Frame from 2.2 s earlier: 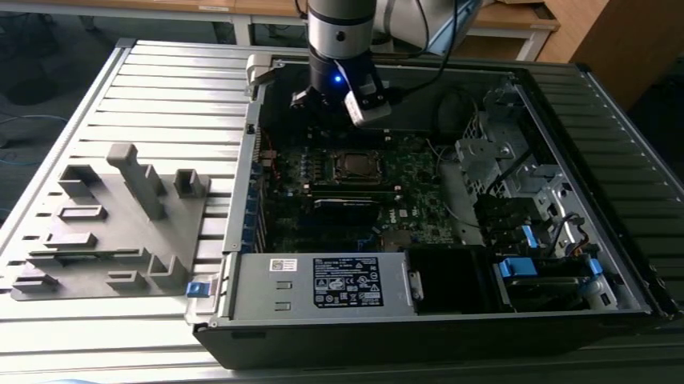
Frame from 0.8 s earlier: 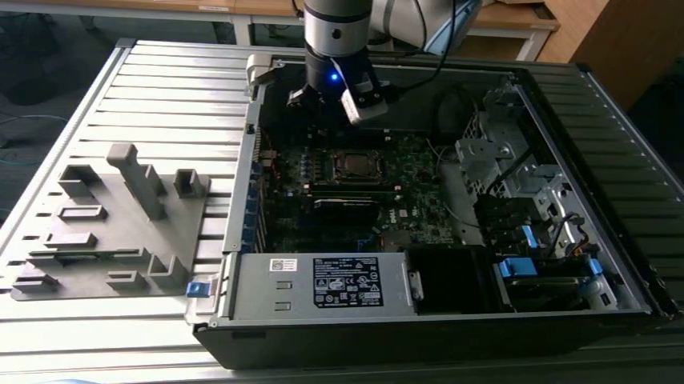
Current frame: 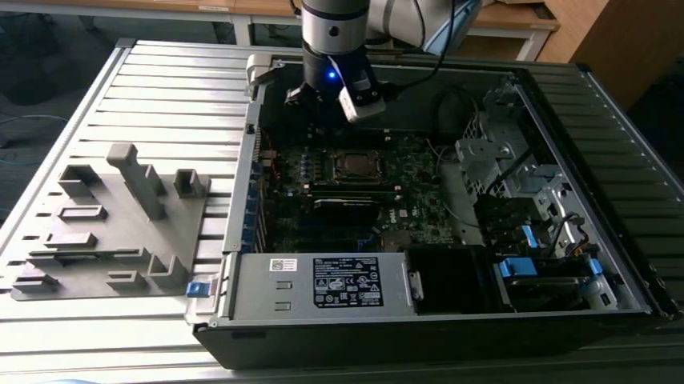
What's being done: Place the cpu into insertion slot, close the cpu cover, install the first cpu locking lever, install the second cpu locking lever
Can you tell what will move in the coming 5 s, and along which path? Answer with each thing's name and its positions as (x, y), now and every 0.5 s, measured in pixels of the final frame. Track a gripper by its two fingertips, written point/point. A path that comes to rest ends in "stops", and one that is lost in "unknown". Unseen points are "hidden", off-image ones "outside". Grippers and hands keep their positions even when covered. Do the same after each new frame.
gripper: (334, 142)/(334, 142) (331, 142)/(330, 142) (331, 141)/(330, 141) (330, 138)/(330, 138) (330, 136)/(329, 136) (328, 135)/(328, 135) (326, 135)/(326, 135) (326, 133)/(326, 133) stops

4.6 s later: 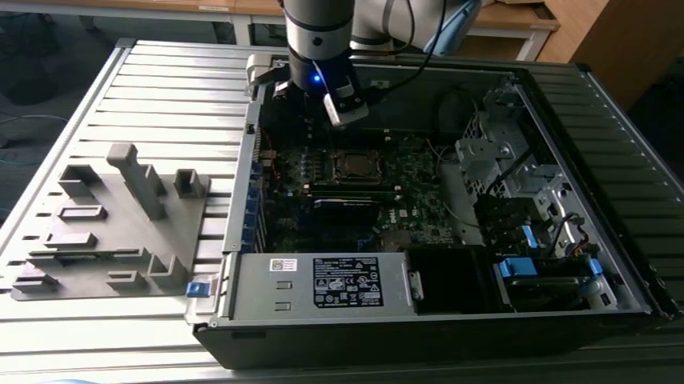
metal CPU locking lever: (325, 137) (326, 137) (327, 136) (328, 135) (332, 134) (335, 134) (339, 135) (343, 137) (348, 139) (352, 140) (353, 141)
gripper: (323, 130)/(323, 130) (323, 129)/(323, 129) (323, 126)/(323, 126) (323, 125)/(323, 125) (326, 125)/(326, 125) (331, 125)/(330, 125) (336, 125)/(336, 125) (341, 125)/(340, 125) stops

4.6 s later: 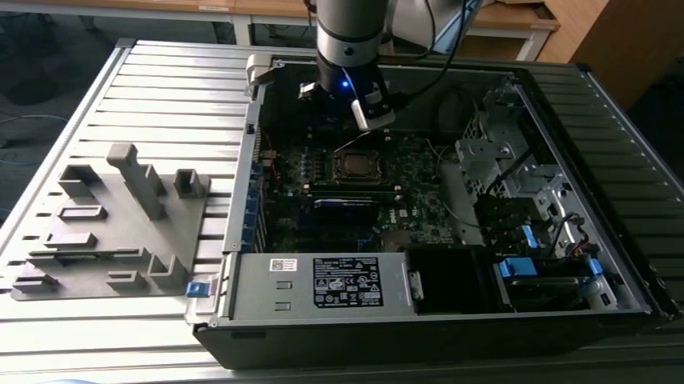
gripper: (342, 127)/(342, 127) (344, 130)/(344, 130) (347, 131)/(347, 131) (351, 132)/(351, 132) (353, 133)/(353, 133) stops

